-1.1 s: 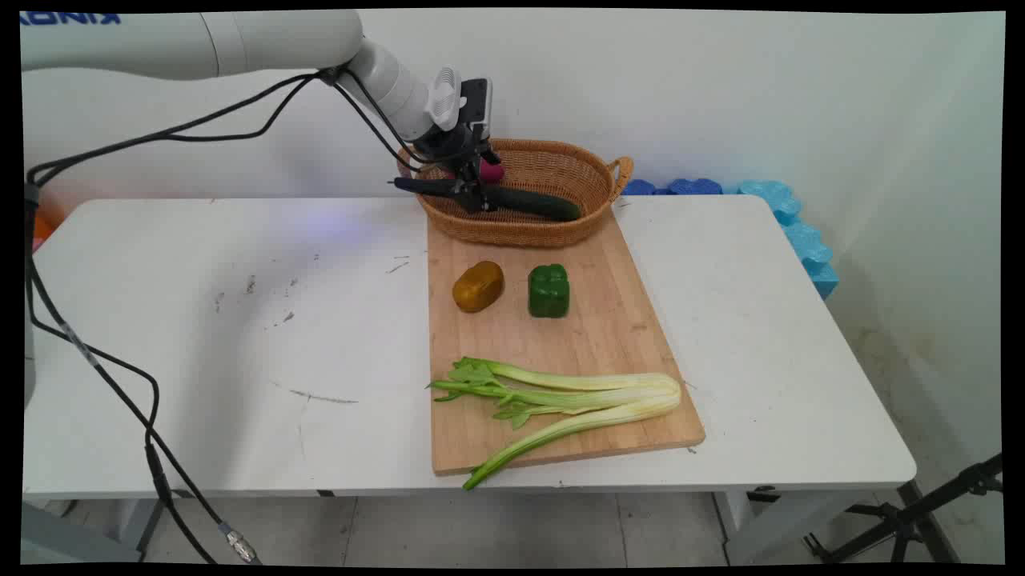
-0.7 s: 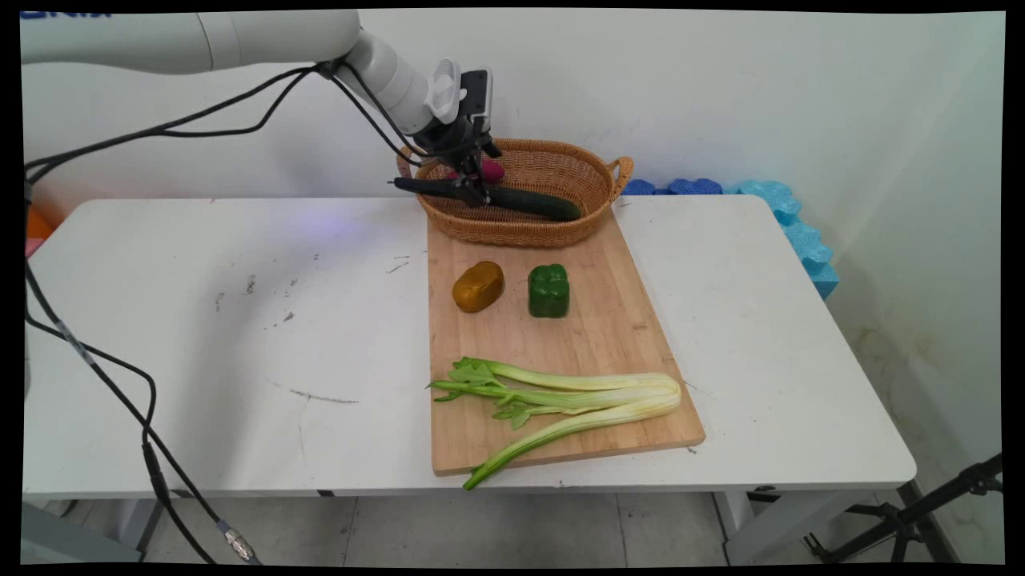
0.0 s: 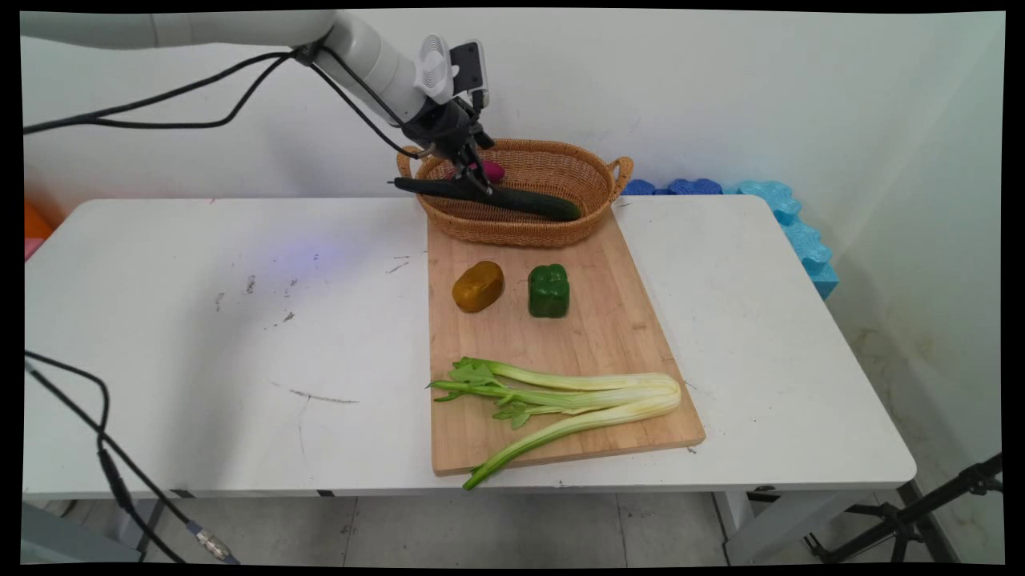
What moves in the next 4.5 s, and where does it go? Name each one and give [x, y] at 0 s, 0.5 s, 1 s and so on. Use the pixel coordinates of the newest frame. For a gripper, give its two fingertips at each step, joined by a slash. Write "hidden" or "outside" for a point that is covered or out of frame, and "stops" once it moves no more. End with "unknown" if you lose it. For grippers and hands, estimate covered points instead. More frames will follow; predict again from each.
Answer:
brown potato: [477, 286] [477, 286] [477, 286] [477, 286] [477, 284] [481, 279] [496, 264] [515, 222] [529, 180] [533, 154]
black robot gripper: [487, 194]/[490, 149] [486, 214]/[479, 169] [486, 243]/[469, 201] [483, 274]/[462, 233] [478, 290]/[462, 255] [481, 292]/[470, 263] [494, 277]/[483, 248] [511, 237]/[503, 209] [524, 193]/[518, 166] [530, 167]/[525, 141]

